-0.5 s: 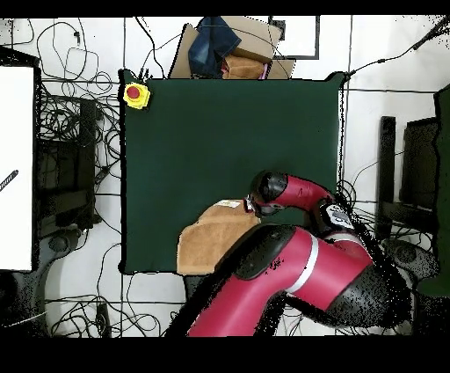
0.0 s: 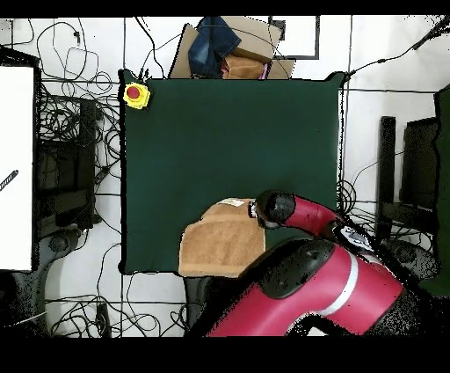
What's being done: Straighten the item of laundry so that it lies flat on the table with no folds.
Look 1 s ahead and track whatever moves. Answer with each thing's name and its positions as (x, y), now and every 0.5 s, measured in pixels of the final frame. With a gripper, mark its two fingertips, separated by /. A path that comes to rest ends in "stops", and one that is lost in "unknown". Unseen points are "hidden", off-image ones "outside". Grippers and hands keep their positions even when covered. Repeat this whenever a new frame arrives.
tan towel: (224, 240) (229, 240) (238, 228)
gripper: (259, 210)/(259, 210) (263, 207)/(263, 207) (273, 188)/(273, 188)

